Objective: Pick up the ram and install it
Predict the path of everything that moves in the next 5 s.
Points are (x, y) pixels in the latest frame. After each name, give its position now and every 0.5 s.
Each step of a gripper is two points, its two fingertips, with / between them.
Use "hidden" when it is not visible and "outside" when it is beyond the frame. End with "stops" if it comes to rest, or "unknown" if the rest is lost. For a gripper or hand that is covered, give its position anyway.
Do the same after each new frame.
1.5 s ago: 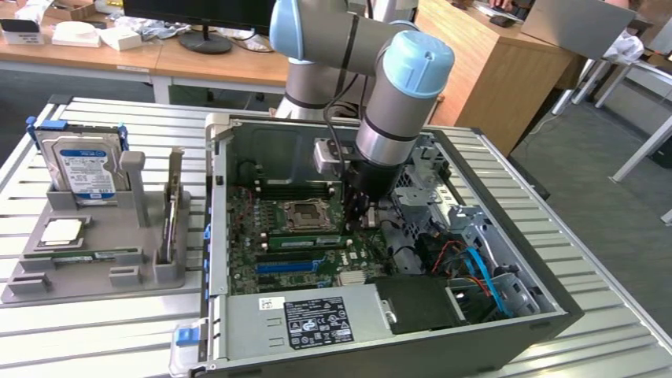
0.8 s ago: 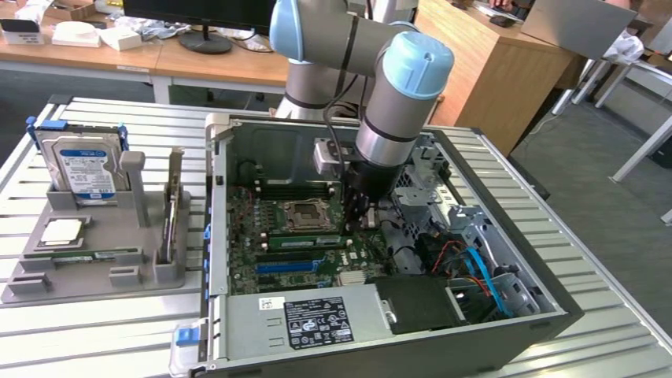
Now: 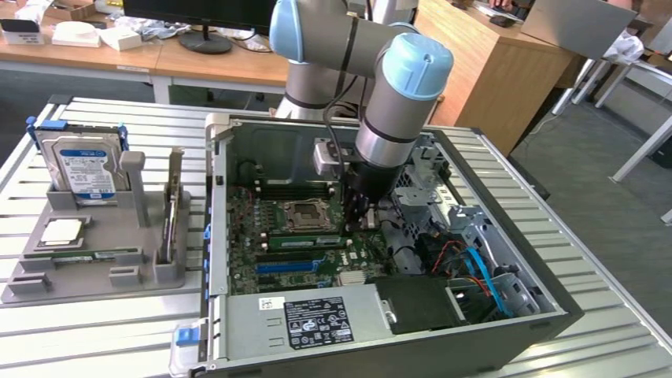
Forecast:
black robot gripper: (343, 236)/(342, 233) (343, 237)/(342, 234) (343, 237)/(342, 234) (343, 237)/(342, 234) (343, 237)/(342, 234) (343, 237)/(342, 234) (343, 237)/(342, 234) (345, 233)/(344, 230) (347, 228)/(346, 225) (349, 224)/(348, 220) (350, 222)/(349, 218)

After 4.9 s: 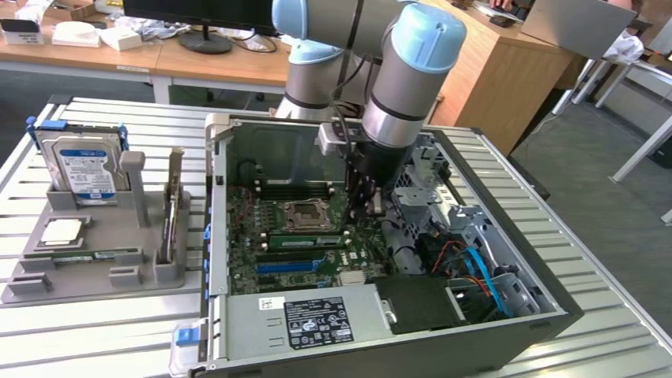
black robot gripper: (350, 222)/(349, 218) (350, 222)/(349, 218) (346, 222)/(345, 219) (341, 223)/(340, 219) (335, 223)/(334, 219) (330, 223)/(329, 220) (324, 224)/(323, 220) (318, 224)/(318, 220) (313, 225)/(313, 222) (308, 225)/(308, 222) (304, 225)/(304, 222)

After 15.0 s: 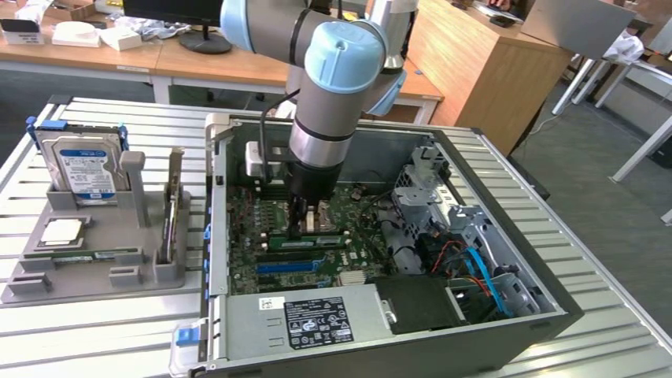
black robot gripper: (294, 239)/(294, 236) (294, 240)/(294, 237) (294, 240)/(294, 237) (294, 240)/(294, 237) (294, 240)/(294, 237) (294, 240)/(294, 237) (294, 240)/(294, 237) (295, 236)/(295, 233) (296, 231)/(296, 228) (297, 225)/(297, 222) (298, 220)/(298, 217)

